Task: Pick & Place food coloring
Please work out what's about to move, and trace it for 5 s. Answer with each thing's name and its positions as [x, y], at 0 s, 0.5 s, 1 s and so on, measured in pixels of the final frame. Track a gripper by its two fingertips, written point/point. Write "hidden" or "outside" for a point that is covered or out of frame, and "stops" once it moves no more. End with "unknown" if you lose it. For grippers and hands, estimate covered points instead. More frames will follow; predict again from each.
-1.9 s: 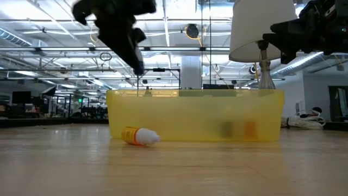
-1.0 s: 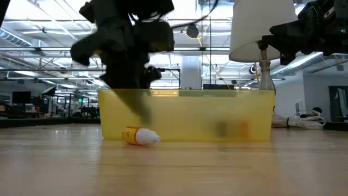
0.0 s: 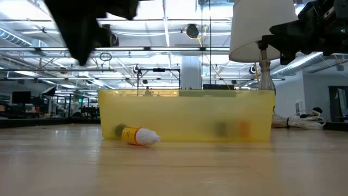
robot's left gripper: [81, 67]/[74, 59] [14, 93]/[10, 90] outside outside outside outside outside outside outside outside outside

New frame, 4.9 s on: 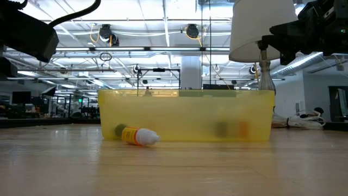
red food coloring bottle: hidden hidden [134, 59] [138, 92] [135, 115] hidden hidden hidden hidden hidden hidden
robot's left gripper: outside outside [121, 54]/[119, 53] [138, 93]/[138, 93] [137, 112]/[137, 112] [138, 116]/[137, 115] [141, 111]/[140, 110] [117, 82]/[112, 76] [47, 57]/[21, 48] [17, 66]/outside outside

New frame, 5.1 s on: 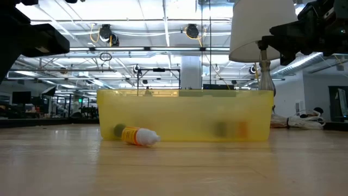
robot's left gripper: outside outside [4, 100]/outside outside outside outside outside outside outside outside outside

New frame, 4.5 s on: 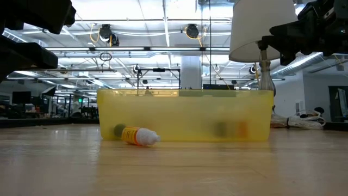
dark food coloring bottle: [122, 131] [122, 131] [122, 131] [119, 131] [115, 130] [111, 130] stops
white-capped food coloring bottle: hidden hidden [12, 72] [38, 82] [81, 100] [124, 117] hidden hidden hidden hidden hidden
translucent yellow plastic bin: [185, 115] [185, 115] [185, 115] [183, 115] [180, 115] [176, 115] stops
robot's left gripper: outside outside outside [112, 37]/[107, 36] [128, 97]/[124, 97] [123, 122]/[119, 123] [127, 121]/[118, 122] [151, 72]/[143, 67] [120, 10]/outside [90, 16]/[75, 1] [87, 31]/[70, 18]
robot's right gripper: [268, 33]/[263, 40] [268, 33]/[263, 40] [268, 33]/[263, 40] [268, 33]/[263, 39] [268, 33]/[263, 39] [268, 33]/[263, 40] [268, 33]/[263, 40] [268, 33]/[263, 40] [268, 26]/[263, 34] outside/[268, 10] outside

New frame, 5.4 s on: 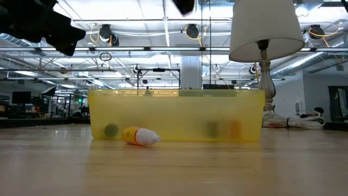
yellow food coloring bottle: [140, 136] [140, 136] [140, 136] [139, 136] [138, 136] [138, 136] [129, 109] [136, 35] [144, 56] [146, 58] [141, 55]
dark food coloring bottle: [111, 130] [114, 130] [122, 130] [123, 130] stops
robot's left gripper: [86, 31]/[71, 20] [85, 30]/[72, 19] [85, 30]/[72, 19] [85, 30]/[71, 19] [86, 30]/[71, 19] [85, 30]/[71, 19] [85, 30]/[72, 18] [94, 34]/[84, 23] [132, 43]/[127, 38] [133, 54]/[129, 52] [136, 53]/[132, 50]
robot's right gripper: outside [140, 122]/[155, 124] [155, 135]/[166, 134] [141, 131]/[152, 130] [142, 132]/[150, 128] [141, 145]/[149, 141] [141, 136]/[143, 135] [143, 42]/[144, 42] [150, 61]/[150, 60] [150, 61]/[151, 60] [141, 56]/[142, 55]

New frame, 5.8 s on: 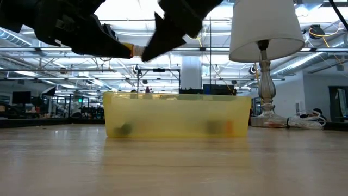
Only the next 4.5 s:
yellow food coloring bottle: [133, 50] [136, 41] [125, 38] [126, 41] [127, 41] [127, 41] [127, 43] [127, 45] [147, 45] [167, 45]
robot's left gripper: [134, 52]/[132, 51] [137, 42]/[135, 42] [126, 41]/[124, 39] [128, 44]/[127, 43] [128, 44]/[127, 42] [128, 44]/[127, 43] [128, 45]/[126, 44] [127, 47]/[126, 46] [129, 46]/[125, 41] [131, 47]/[126, 38]
robot's right gripper: [142, 59]/[144, 57] [160, 76]/[163, 71] [155, 25]/[157, 30] [138, 32]/[141, 35] [133, 37]/[136, 40] [131, 34]/[134, 38] [125, 39]/[129, 42] [127, 43]/[129, 44] [134, 43]/[135, 44] [169, 47]/[169, 47]

